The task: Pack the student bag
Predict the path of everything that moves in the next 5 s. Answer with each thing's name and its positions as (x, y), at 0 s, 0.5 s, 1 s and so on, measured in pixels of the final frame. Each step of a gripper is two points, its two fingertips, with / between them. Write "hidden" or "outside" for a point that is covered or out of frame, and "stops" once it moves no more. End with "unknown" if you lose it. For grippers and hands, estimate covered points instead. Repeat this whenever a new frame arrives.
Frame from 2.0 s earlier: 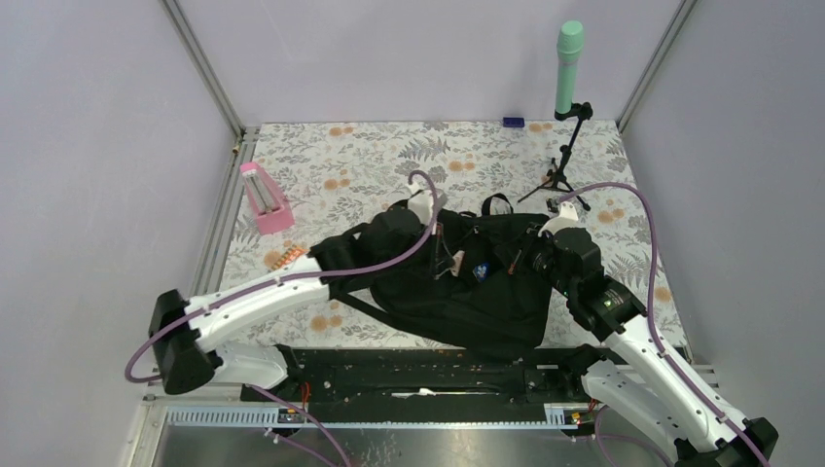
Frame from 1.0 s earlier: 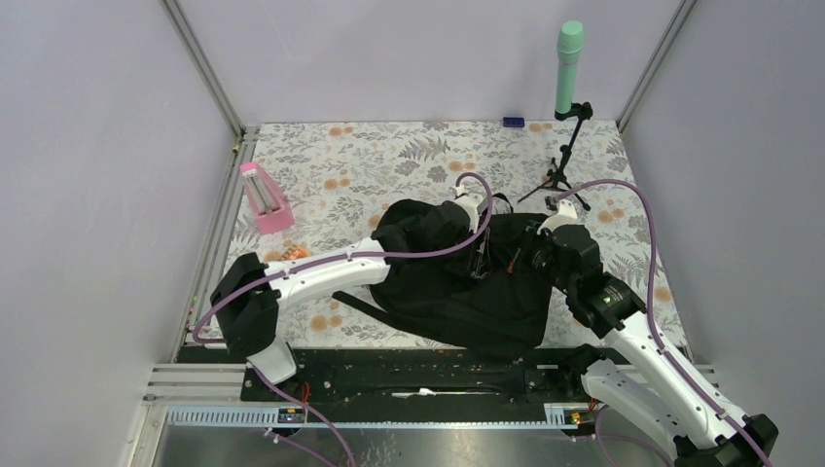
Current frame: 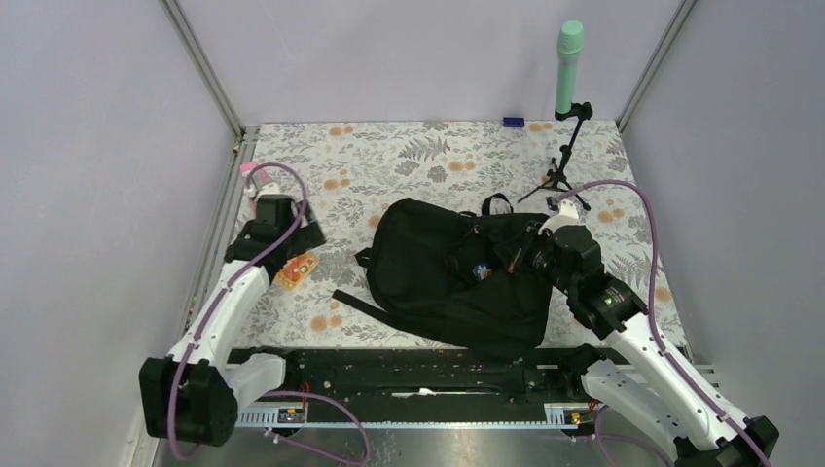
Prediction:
orange spiral notebook: (295, 267) (293, 266) (304, 268) (314, 272) (323, 273) (331, 272) (331, 266) (344, 259) (412, 274) (421, 286) (412, 290)
robot's left gripper: (283, 250)/(318, 236) (259, 259)/(290, 243) (273, 263)/(302, 246) (292, 275)/(321, 257) (303, 283)/(328, 267) (314, 285)/(326, 278) (316, 276)/(318, 275) (309, 263)/(312, 262) (392, 244)/(394, 244) (448, 254)/(449, 254) (385, 275)/(406, 276)

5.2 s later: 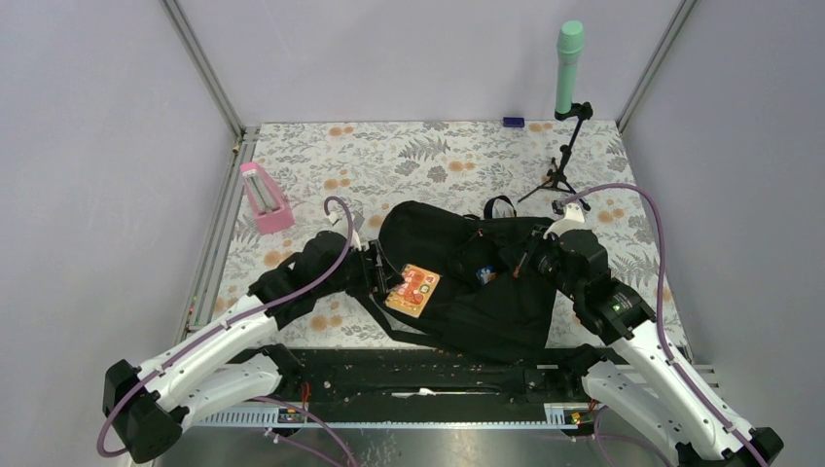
orange spiral notebook: (412, 290) (416, 292) (423, 294) (426, 289) (435, 279) (460, 268) (471, 265) hidden hidden hidden (486, 270)
robot's left gripper: (381, 282)/(402, 280) (396, 293)/(414, 290) (407, 305)/(420, 298) (414, 296)/(416, 295) (415, 284)/(417, 283) (447, 269)/(449, 269) (455, 270)/(457, 270) (474, 261)/(476, 261) (506, 277)/(508, 277) (496, 274)/(505, 276) (444, 239)/(468, 244)
robot's right gripper: (499, 250)/(499, 250) (499, 250)/(499, 250) (499, 250)/(499, 250) (499, 250)/(499, 250) (499, 250)/(499, 250) (499, 249)/(499, 249) (499, 250)/(499, 250) (500, 250)/(500, 250) (498, 251)/(498, 251) (497, 250)/(498, 250) (496, 229)/(521, 231)

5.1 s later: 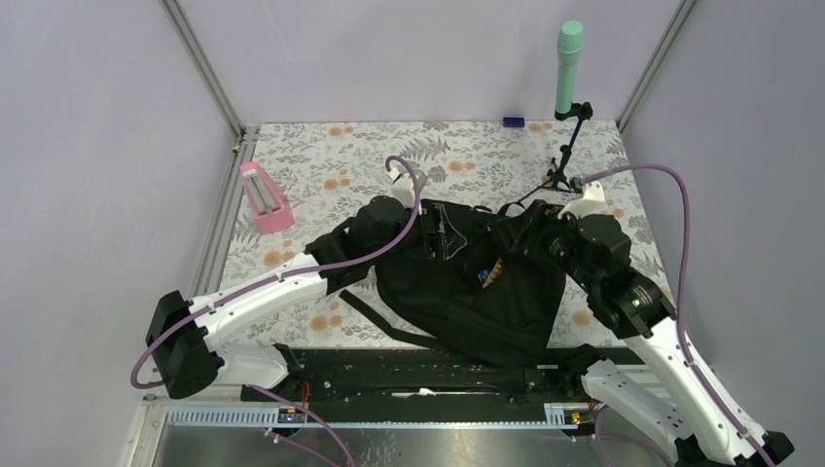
black backpack: (474, 279) (474, 277) (474, 277) (474, 278) (472, 279) (473, 280) (477, 281) (467, 282) (452, 283) stops
robot's left gripper: (440, 236)/(465, 241) (448, 237)/(474, 241) (449, 234)/(474, 235) (449, 233)/(474, 234) (465, 226)/(490, 224) (480, 228)/(499, 228) (499, 231)/(499, 231) (462, 203)/(462, 203) (429, 166)/(431, 166) (455, 226)/(475, 227) (449, 243)/(467, 246)
robot's right gripper: (495, 221)/(522, 223) (498, 207)/(521, 212) (494, 211)/(508, 213) (495, 213)/(495, 213) (491, 243)/(491, 243) (489, 248)/(489, 248) (483, 243)/(483, 243) (455, 251)/(455, 251) (448, 267)/(448, 267) (454, 266)/(454, 266) (455, 266)/(455, 266)

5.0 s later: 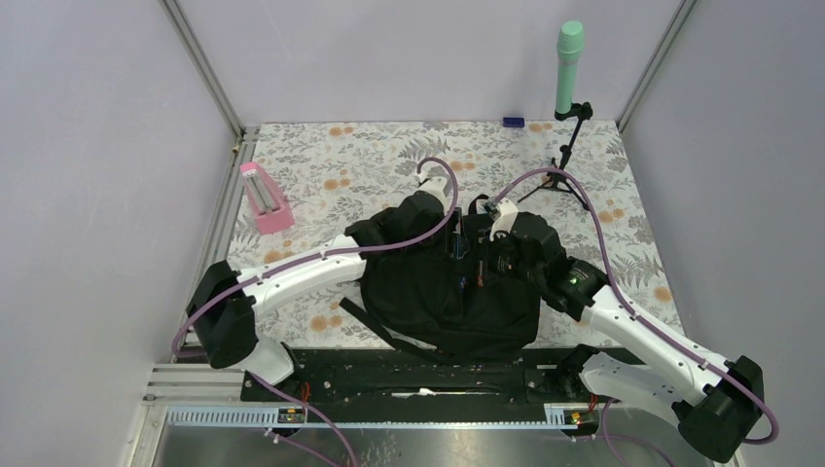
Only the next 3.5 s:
black backpack: (449, 284) (451, 281) (444, 269) (435, 254) (422, 236) (407, 213) stops
robot's left gripper: (449, 243)/(467, 246) (463, 241)/(463, 241) (449, 224)/(449, 224) (437, 214)/(437, 214) (422, 189)/(422, 189) (386, 154)/(416, 149) (310, 163)/(351, 159) (251, 227)/(293, 217)
robot's right gripper: (455, 266)/(455, 266) (456, 267)/(456, 267) (458, 283)/(458, 283) (451, 290)/(451, 290) (440, 295)/(466, 284) (486, 238)/(517, 244) (542, 212)/(577, 221) (564, 225)/(604, 231)

